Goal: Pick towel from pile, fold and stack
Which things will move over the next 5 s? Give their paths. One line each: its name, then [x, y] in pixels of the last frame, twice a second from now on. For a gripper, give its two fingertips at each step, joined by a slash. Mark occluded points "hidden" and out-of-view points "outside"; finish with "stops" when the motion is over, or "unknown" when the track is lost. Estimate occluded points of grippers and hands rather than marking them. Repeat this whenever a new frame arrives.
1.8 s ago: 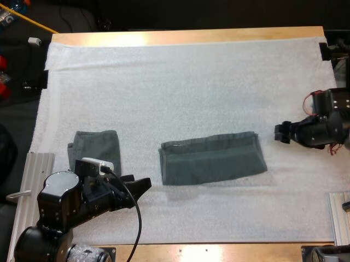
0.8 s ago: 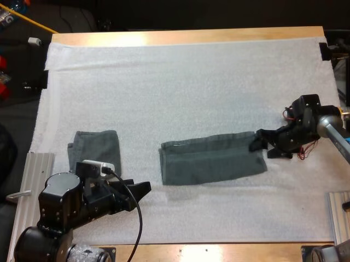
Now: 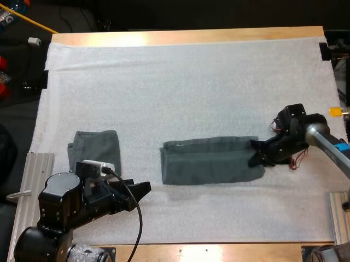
dark green towel: [212, 160] [260, 160] [245, 161] [236, 162] stops
robot's left gripper: [136, 183]/[150, 182] [136, 183]/[150, 182] [137, 184]/[150, 183] [138, 187]/[151, 187] [138, 188]/[152, 188] [138, 188]/[152, 188] [138, 187]/[152, 189] [137, 187]/[154, 190] [138, 182]/[155, 183] [151, 163]/[167, 160] [184, 160]/[200, 155]
robot's right gripper: [255, 162]/[256, 162] [305, 158]/[306, 157] [257, 159]/[257, 159] [228, 160]/[230, 160] [205, 170]/[226, 165] [192, 176]/[213, 171] [219, 168]/[242, 158] [261, 192]/[286, 179] [277, 197]/[303, 185] stops

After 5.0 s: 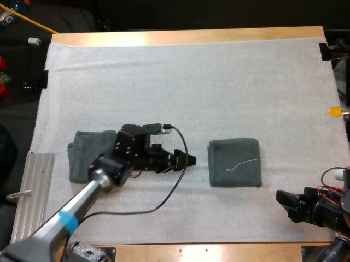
dark green towel: [235, 163] [235, 163] [235, 163] [236, 163] [238, 163] [224, 159] [189, 151] [156, 147] [126, 147] [96, 146] [94, 148]
robot's left gripper: [184, 160]/[200, 155] [192, 161]/[207, 152] [196, 166]/[212, 156] [215, 168]/[233, 157] [227, 165]/[237, 159] [231, 161]/[232, 160] [192, 145]/[193, 145] [142, 141]/[143, 141] [106, 136]/[107, 136] [89, 138]/[90, 138] [84, 138]/[85, 138]

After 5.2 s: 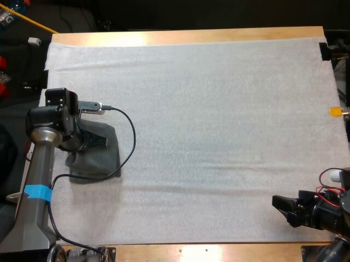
robot's left gripper: [79, 138]/[83, 138] [67, 139]/[87, 137] [85, 151]/[103, 149] [90, 147]/[108, 145] [99, 136]/[115, 132] [88, 120]/[106, 116] [73, 132]/[94, 128] [67, 141]/[89, 138] [67, 144]/[91, 143] [53, 166]/[79, 167] [55, 210]/[81, 212]
robot's right gripper: [273, 201]/[298, 188] [269, 201]/[293, 187] [266, 207]/[287, 191] [260, 200]/[279, 183] [259, 199]/[279, 183] [259, 199]/[279, 183] [259, 181]/[285, 165] [256, 150]/[283, 138] [308, 148]/[341, 141] [320, 175]/outside [345, 198]/outside

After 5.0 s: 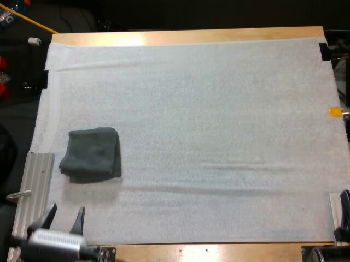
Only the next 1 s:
robot's left gripper: [55, 210]/[81, 212] [60, 227]/[85, 229] [64, 198]/[89, 200]
robot's right gripper: [345, 198]/outside [346, 212]/outside [339, 186]/outside

